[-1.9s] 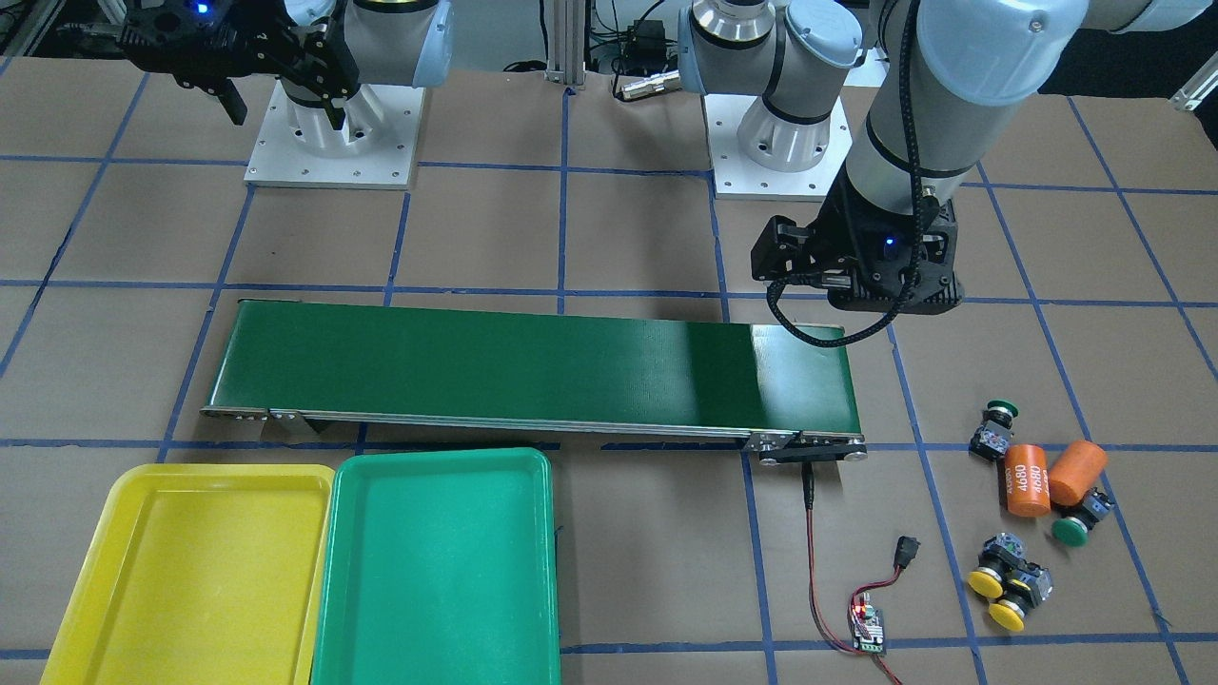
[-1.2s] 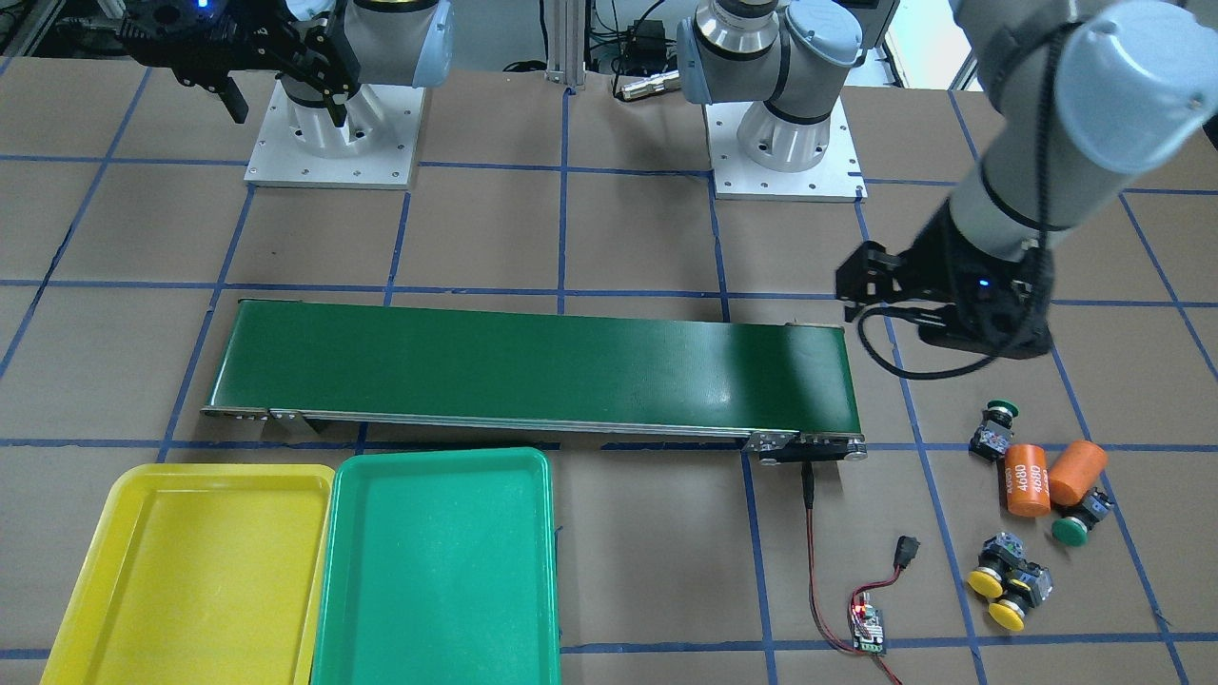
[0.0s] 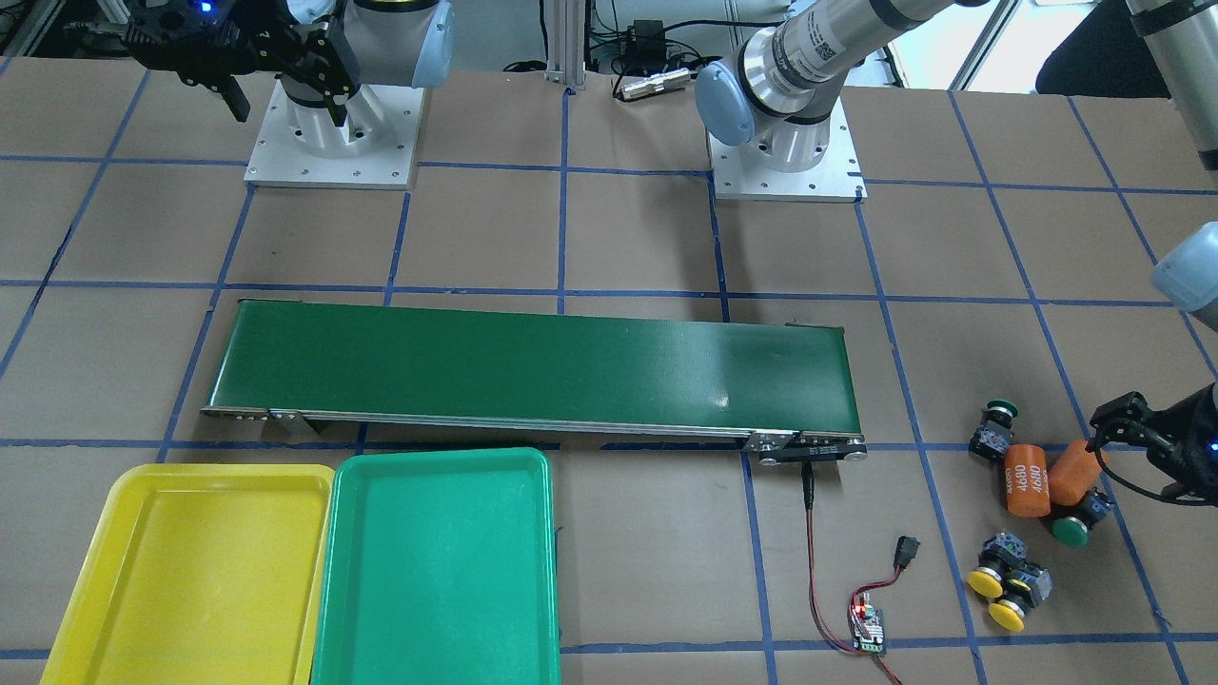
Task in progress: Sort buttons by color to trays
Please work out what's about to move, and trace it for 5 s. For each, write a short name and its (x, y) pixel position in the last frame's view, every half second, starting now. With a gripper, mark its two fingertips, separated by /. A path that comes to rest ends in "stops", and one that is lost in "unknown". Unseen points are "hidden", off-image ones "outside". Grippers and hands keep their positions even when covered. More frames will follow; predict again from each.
plain orange cylinder: (1077, 472) (1080, 466) (1083, 461) (1087, 455) (972, 414) (854, 371) (789, 358) (777, 365) (764, 359) (751, 357) (738, 356)
robot's left gripper: (1159, 495)/(1091, 450) (1114, 495)/(1057, 450) (1096, 487)/(1065, 461) (1078, 428)/(1043, 406) (913, 377)/(882, 350) (823, 357)/(805, 324) (808, 373)/(788, 336) (859, 401)/(815, 340) (1019, 439)/(950, 393) (1080, 471)/(1006, 446) (1074, 489)/(1006, 468)

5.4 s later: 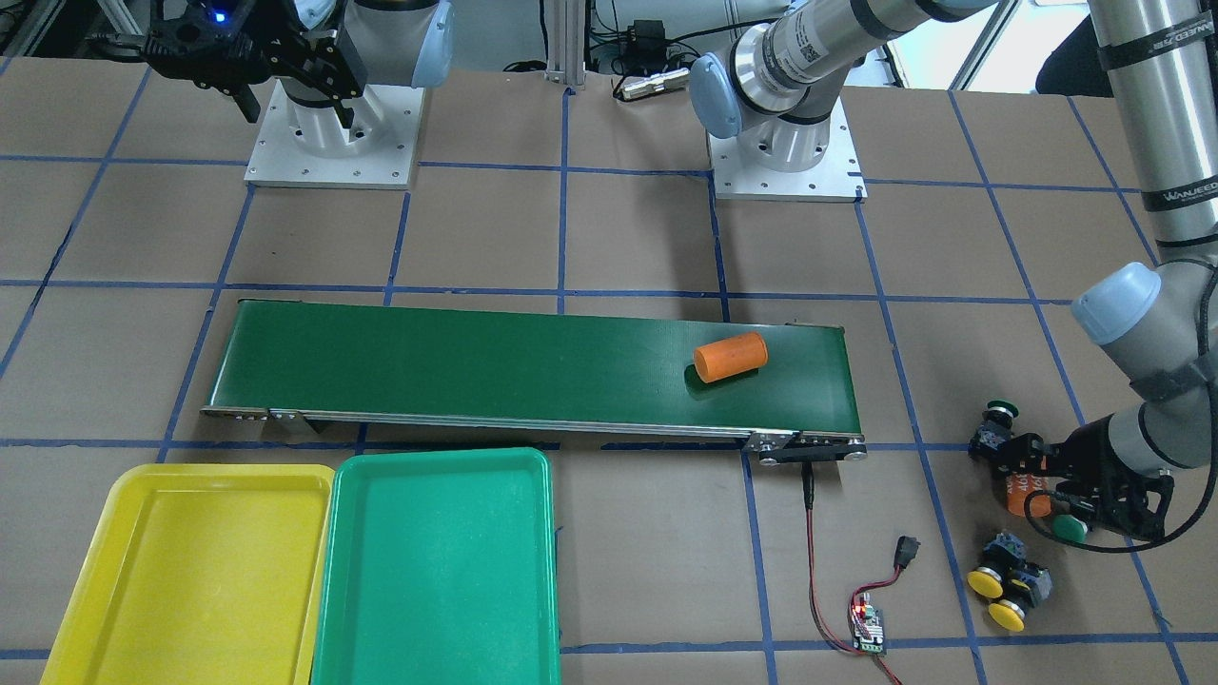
plain orange cylinder: (729, 356) (722, 356) (708, 356) (694, 356) (679, 356) (670, 356) (658, 357) (644, 358) (631, 359) (619, 360) (607, 359)
orange cylinder with white numbers: (1026, 479) (1031, 479) (961, 441) (883, 398) (805, 355) (786, 362) (774, 364) (761, 362) (747, 360) (735, 360) (723, 359)
green push button: (993, 430) (993, 430) (993, 430) (993, 430) (993, 430) (993, 430) (993, 430) (993, 430) (993, 430) (995, 424) (943, 403)
robot's left gripper: (1056, 494)/(994, 473) (1039, 479)/(1005, 465) (930, 409)/(900, 383) (837, 357)/(819, 323) (808, 362)/(793, 329) (813, 384)/(785, 331) (965, 420)/(906, 370) (1031, 429)/(966, 403) (1029, 458)/(965, 439) (1007, 451)/(964, 436) (979, 423)/(951, 415)

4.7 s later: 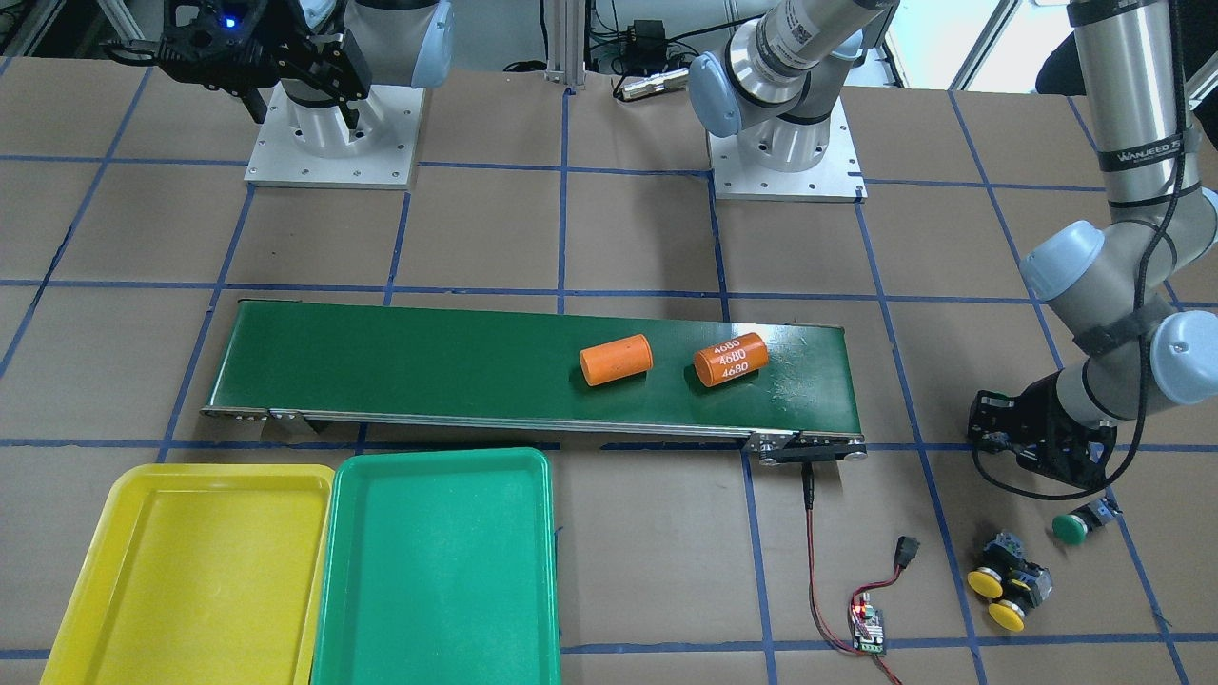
plain orange cylinder: (615, 360) (603, 359) (592, 358) (578, 357) (562, 357) (546, 356) (535, 356) (523, 356) (507, 355) (491, 354) (476, 354)
orange cylinder with white numbers: (731, 360) (718, 359) (706, 358) (692, 358) (677, 358) (662, 358) (651, 357) (639, 356) (624, 356) (609, 356) (594, 356)
green push button: (995, 421) (915, 394) (835, 367) (789, 355) (774, 357) (759, 360) (747, 360) (735, 360) (720, 359) (706, 358) (691, 357)
green push button: (1083, 519) (1083, 519) (1083, 519) (1083, 519) (1083, 519) (1083, 519) (1083, 519) (1077, 515) (1026, 477) (975, 440) (924, 412)
robot's left gripper: (997, 442)/(968, 432) (942, 411)/(913, 406) (820, 377)/(792, 377) (840, 390)/(789, 389) (1016, 472)/(939, 452) (1138, 521)/(1068, 478) (1138, 534)/(1079, 483) (1116, 536)/(1074, 497) (1094, 521)/(1074, 502) (1032, 459)/(1011, 444) (888, 380)/(864, 373)

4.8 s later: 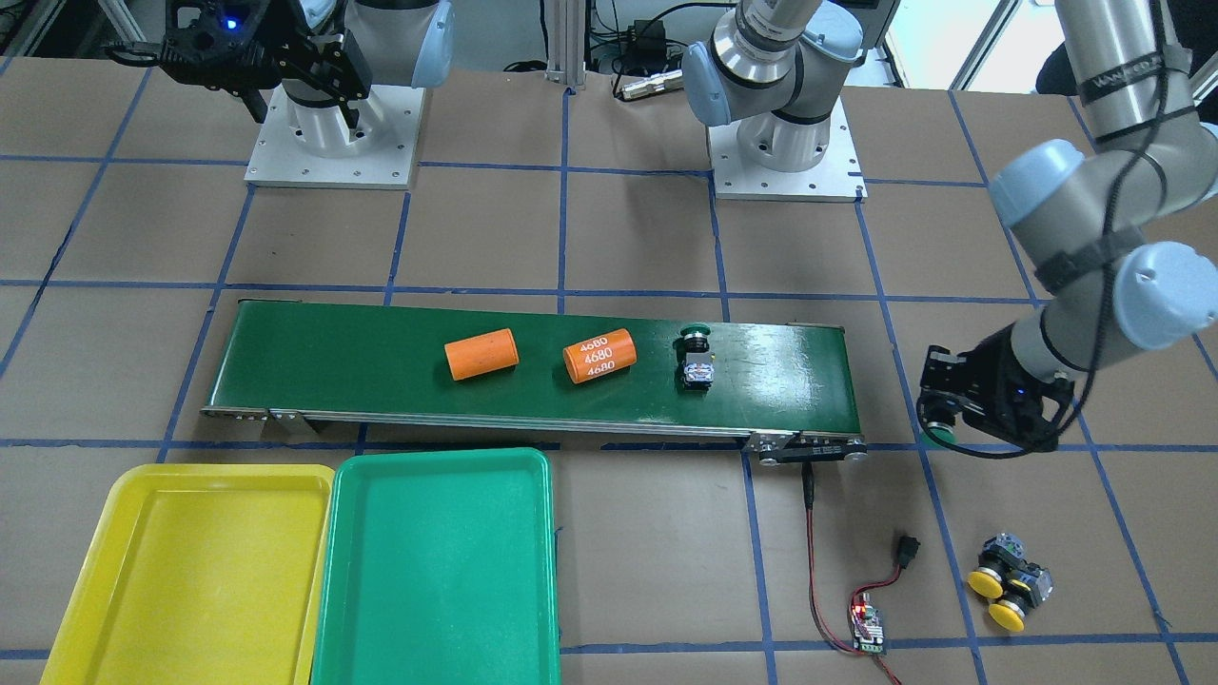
plain orange cylinder: (481, 354) (467, 353) (453, 353) (438, 352) (423, 352) (409, 353) (396, 353) (383, 354) (371, 354) (360, 354) (345, 353)
orange cylinder with white numbers: (599, 356) (586, 355) (572, 355) (558, 354) (544, 354) (531, 355) (518, 356) (504, 358) (493, 357) (482, 356) (468, 356)
green push button: (697, 358) (683, 357) (669, 356) (655, 356) (641, 354) (628, 353) (615, 353) (601, 352) (590, 352) (579, 352) (565, 352)
green push button: (944, 417) (892, 403) (840, 390) (787, 377) (771, 377) (757, 377) (744, 377) (731, 377) (720, 376) (709, 375) (694, 375)
robot's left gripper: (942, 407)/(919, 397) (822, 349)/(798, 346) (803, 356)/(779, 354) (810, 368)/(773, 366) (950, 420)/(875, 406) (1101, 542)/(1020, 514) (1114, 598)/(1038, 558) (1065, 595)/(1002, 549) (1061, 600)/(1000, 555) (1050, 601)/(1004, 567) (1043, 595)/(1019, 577)
robot's right gripper: (354, 127)/(271, 121) (354, 130)/(271, 124) (353, 134)/(269, 128) (355, 152)/(273, 146) (357, 177)/(275, 171) (360, 201)/(278, 196) (414, 246)/(331, 246) (509, 284)/(432, 284) (567, 303)/(492, 302) (575, 315)/(502, 314) (574, 321)/(503, 319)

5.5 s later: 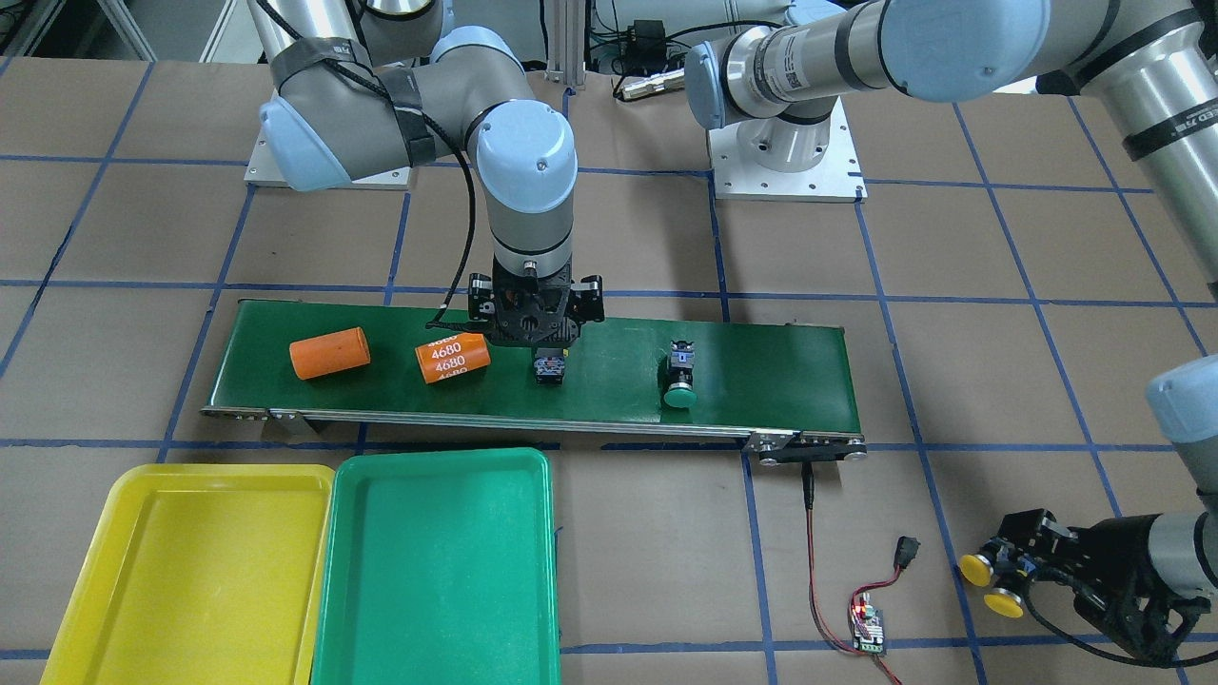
plain orange cylinder: (329, 352) (315, 351) (300, 350) (283, 349) (265, 349) (247, 351) (238, 352) hidden hidden (135, 398) (136, 390)
orange cylinder with white numbers: (453, 356) (438, 355) (424, 354) hidden hidden hidden hidden hidden hidden (312, 354) (297, 353)
green push button: (550, 352) (538, 352) (527, 352) (480, 405) (430, 478) (416, 513) (411, 531) stops
green push button: (679, 375) (666, 374) (652, 373) (635, 373) (618, 373) (603, 372) (588, 371) (573, 371) (559, 370) (545, 369) (530, 369)
yellow push button: (1016, 584) (939, 509) (861, 433) (806, 387) (780, 374) (765, 373) (750, 372) (735, 371) (722, 371) (709, 371) (693, 370)
yellow push button: (990, 559) (990, 559) (990, 559) (990, 559) (990, 559) (990, 559) (990, 559) (990, 559) (990, 559) (990, 559) (933, 499)
robot's left gripper: (999, 540)/(977, 524) (916, 432)/(892, 423) (835, 384)/(810, 380) (803, 355)/(778, 352) (803, 368)/(768, 365) (930, 419)/(857, 403) (1038, 531)/(970, 483) (1043, 576)/(993, 511) (1022, 581)/(977, 518) (1005, 556)/(984, 529) (967, 480)/(939, 464)
robot's right gripper: (571, 335)/(502, 333) (557, 352)/(495, 348) (545, 354)/(515, 352) (497, 407)/(464, 403) (441, 489)/(406, 485) (431, 519)/(397, 515) (429, 520)/(396, 517) (431, 519)/(394, 515) (441, 504)/(364, 495) (447, 389)/(364, 380) (502, 335)/(426, 325)

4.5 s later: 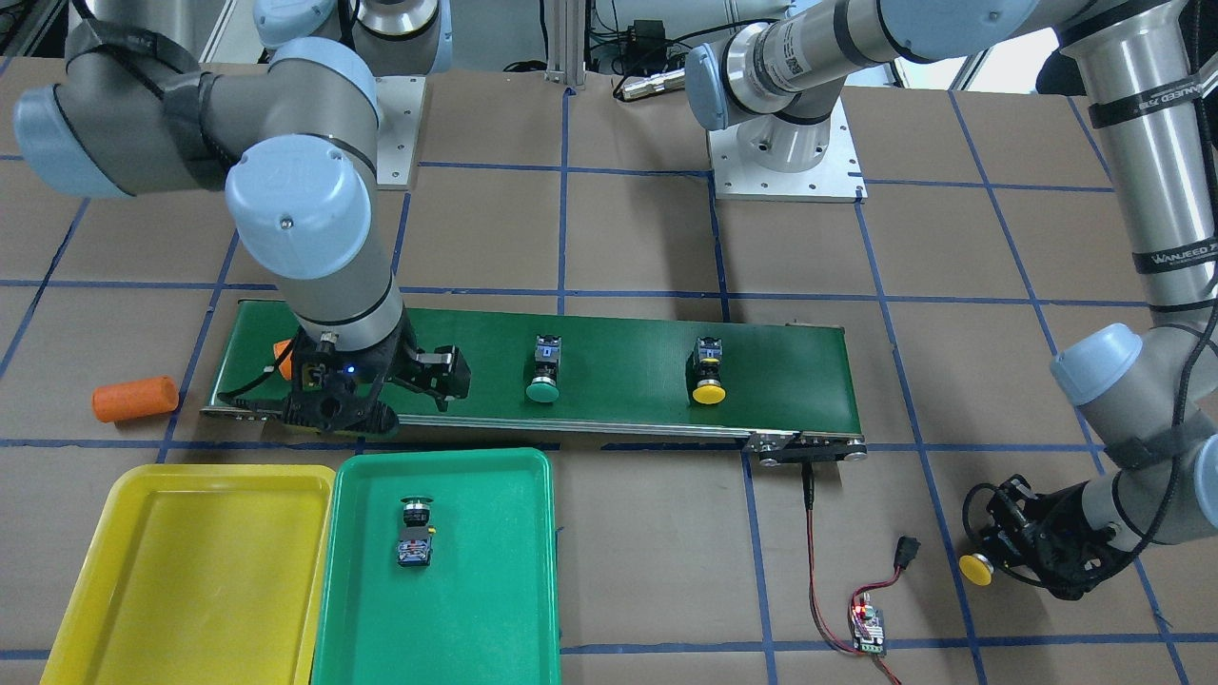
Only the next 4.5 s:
plain orange cylinder: (135, 398) (136, 389) (136, 381) (137, 374) stops
orange cylinder with white numbers: (312, 354) (296, 353) (280, 351) (265, 350) (249, 348) (232, 347) (209, 353) (168, 388) (145, 443) (145, 448)
green push button: (544, 369) (528, 369) (512, 369) (497, 369) (481, 369) (455, 392) (436, 429) (445, 498) (476, 539) (491, 543)
yellow push button: (708, 371) (692, 370) (676, 370) (660, 369) (645, 369) (630, 368) (616, 367) (603, 367) (586, 365) (571, 365)
yellow push button: (990, 559) (928, 494) (866, 429) (813, 380) (786, 379) (769, 379) (755, 379) (742, 378) (725, 377) (709, 375)
robot's left gripper: (1005, 553)/(983, 527) (962, 472)/(934, 457) (877, 385)/(847, 383) (811, 360)/(782, 361) (800, 362)/(762, 361) (827, 360)/(756, 354) (830, 305)/(749, 294) (842, 269)/(755, 259) (843, 265)/(756, 255) (851, 263)/(763, 254)
robot's right gripper: (451, 382)/(369, 373) (506, 333)/(430, 323) (530, 339)/(458, 330) (523, 349)/(457, 339) (511, 351)/(464, 344) (472, 363)/(447, 358) (460, 411)/(433, 406) (471, 486)/(444, 482) (476, 503)/(446, 499) (491, 496)/(415, 489)

